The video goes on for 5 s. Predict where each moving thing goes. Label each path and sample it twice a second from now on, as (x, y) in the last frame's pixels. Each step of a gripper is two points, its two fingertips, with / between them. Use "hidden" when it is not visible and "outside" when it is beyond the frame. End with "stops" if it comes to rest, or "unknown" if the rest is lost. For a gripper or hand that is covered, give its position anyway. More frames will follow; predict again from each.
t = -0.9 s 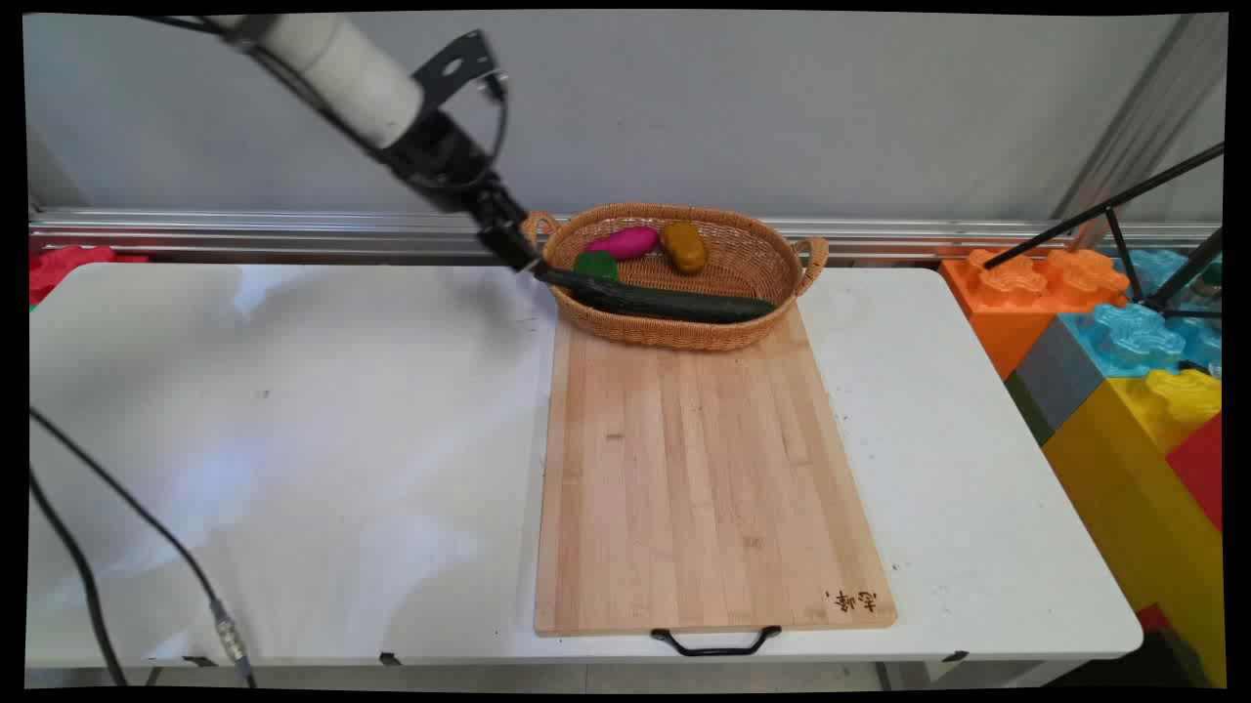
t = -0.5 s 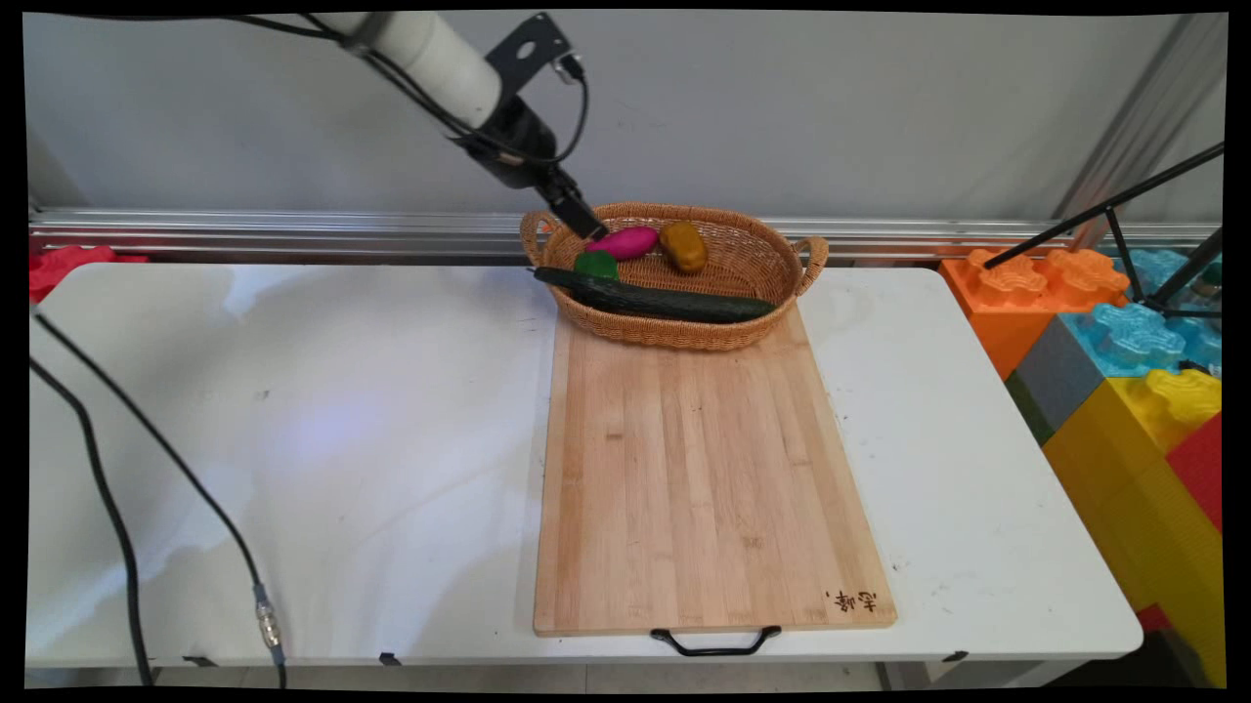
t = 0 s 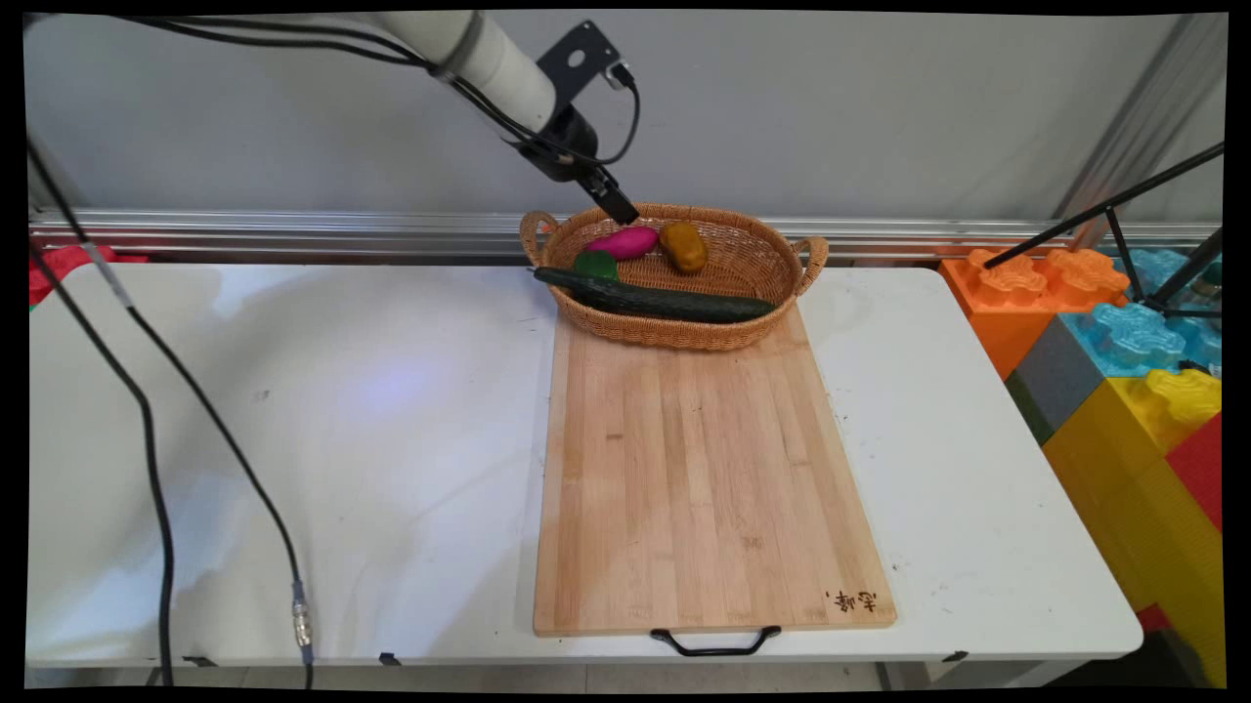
yellow-brown potato: (682, 246) (682, 246) (682, 246) (682, 246) (682, 246) (681, 243) (680, 241) (680, 240) (685, 244) (695, 229) (710, 250)
black robot gripper: (625, 223)/(635, 215) (631, 241)/(641, 231) (648, 257)/(657, 242) (665, 272)/(675, 252) (684, 272)/(692, 240) (688, 268)/(694, 235) (688, 273)/(693, 237) (687, 277)/(693, 240) (685, 280)/(695, 241) (690, 265)/(703, 226) (699, 284)/(717, 247)

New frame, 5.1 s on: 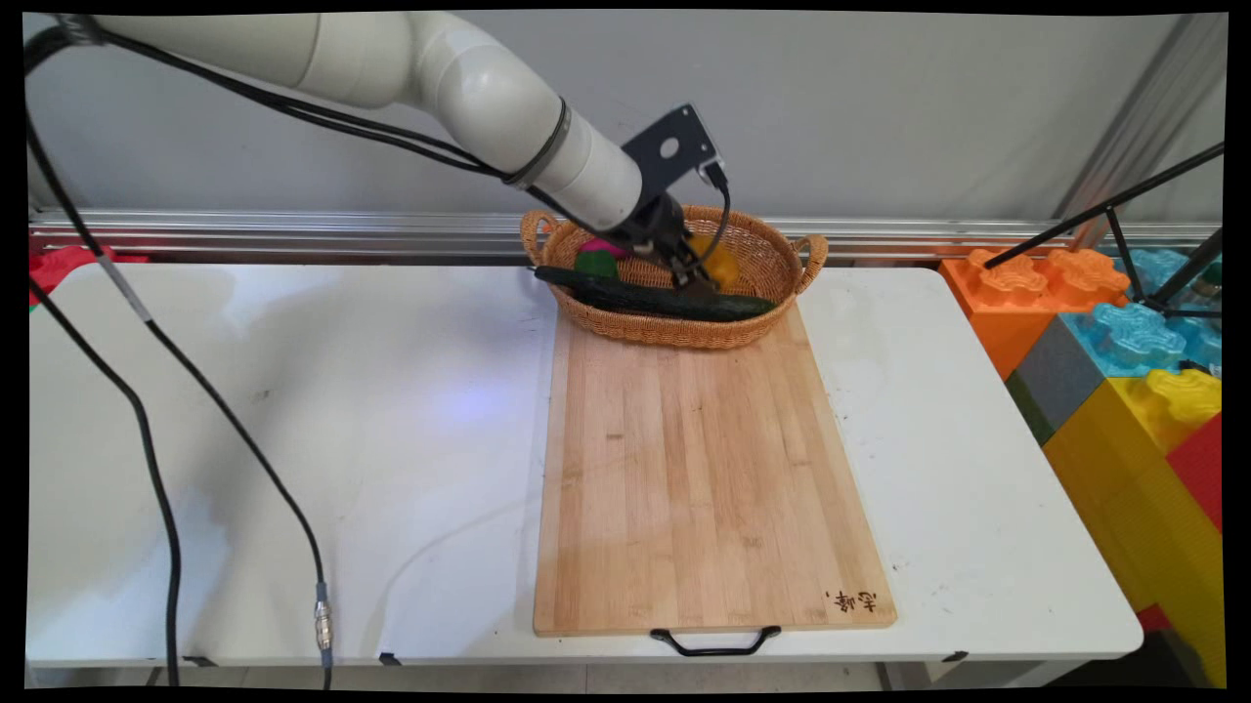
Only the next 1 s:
yellow-brown potato: (713, 264) (739, 342) (748, 401)
black robot gripper: (702, 297)/(721, 260) (724, 376)/(743, 337) (729, 434)/(750, 393)

